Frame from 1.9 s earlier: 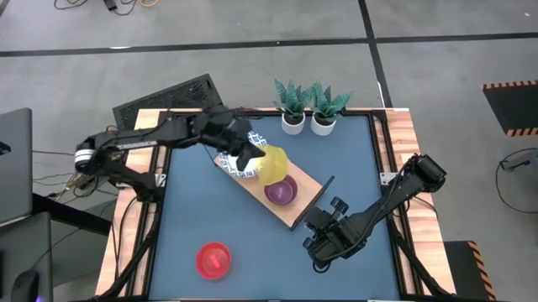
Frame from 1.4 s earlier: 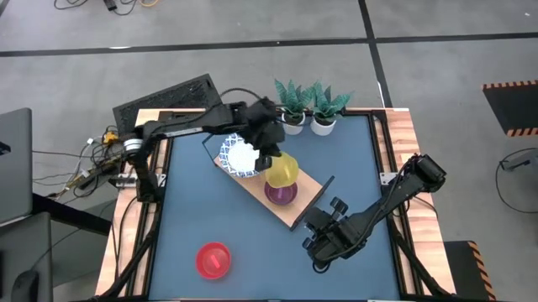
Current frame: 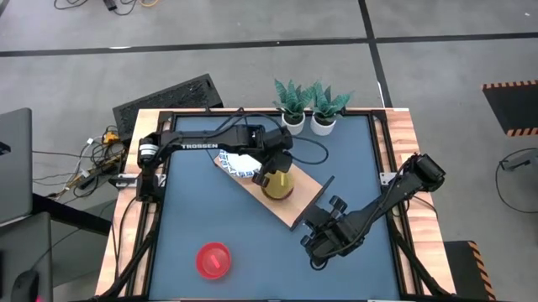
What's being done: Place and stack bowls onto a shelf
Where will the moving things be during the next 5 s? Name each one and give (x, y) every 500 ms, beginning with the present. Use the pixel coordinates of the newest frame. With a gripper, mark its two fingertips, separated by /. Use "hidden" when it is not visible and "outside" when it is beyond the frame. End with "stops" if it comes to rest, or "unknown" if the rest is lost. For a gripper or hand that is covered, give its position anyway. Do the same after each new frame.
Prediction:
robot's left gripper: (282, 165)/(281, 167) (284, 160)/(281, 167) (235, 196)/(231, 202) (188, 236)/(184, 245) (193, 273)/(189, 281) (206, 276)/(201, 284) (206, 284)/(203, 290) (204, 288)/(204, 288) (203, 279)/(202, 282) (207, 272)/(204, 280) (207, 272)/(207, 272)

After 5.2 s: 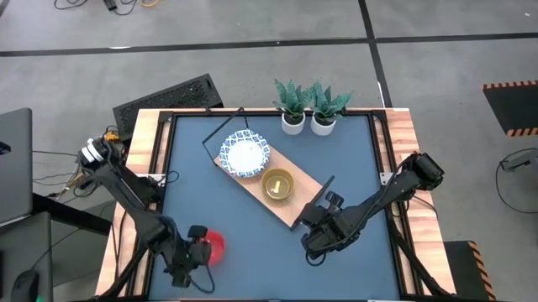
red bowl: (208, 247) (212, 211) (221, 180) (249, 178) (274, 176) (279, 180) (278, 179) (278, 181) (275, 183) (270, 180) (265, 176)
blue and white patterned bowl: (245, 154) (245, 154) (245, 154) (245, 154) (245, 154) (245, 154) (245, 154) (245, 154) (244, 153) (239, 149) (235, 145)
wooden shelf with black handles: (269, 178) (269, 178) (269, 178) (269, 178) (269, 178) (269, 178) (269, 178) (269, 178) (268, 177) (263, 173) (259, 169)
robot's left gripper: (205, 266)/(205, 266) (210, 227)/(210, 227) (203, 183)/(203, 183) (242, 186)/(242, 186) (271, 184)/(271, 184) (274, 195)/(274, 195) (274, 192)/(274, 192) (275, 194)/(274, 197) (279, 188)/(278, 195) (267, 159)/(264, 169) (200, 129)/(197, 140)
robot's right gripper: (310, 215)/(311, 214) (308, 213)/(308, 212) (306, 212)/(306, 211) (305, 210)/(306, 209) (305, 209)/(305, 208) (305, 209)/(306, 208) (305, 209)/(306, 208) (305, 209)/(306, 208) (304, 208)/(304, 207) (304, 189)/(305, 188) (345, 150)/(345, 150)

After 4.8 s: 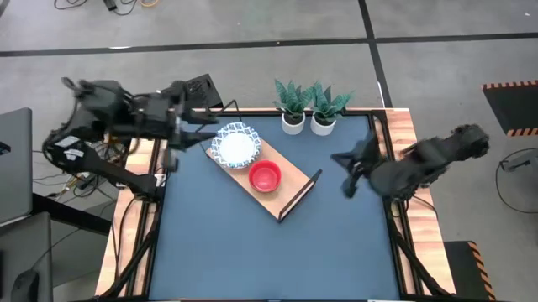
robot's left gripper: (219, 122)/(218, 132) (199, 150)/(195, 160) (206, 170)/(203, 177) (212, 180)/(208, 185) (203, 181)/(198, 186) (196, 173)/(192, 179) (206, 172)/(204, 177) (207, 174)/(205, 180) (209, 176)/(207, 182) (211, 179)/(209, 185) (212, 179)/(211, 185)
robot's right gripper: (330, 158)/(331, 157) (359, 139)/(359, 138) (376, 141)/(376, 140) (359, 162)/(359, 161) (355, 164)/(355, 164) (364, 155)/(364, 154) (352, 165)/(352, 164) (344, 190)/(344, 189) (338, 187)/(338, 187) stops

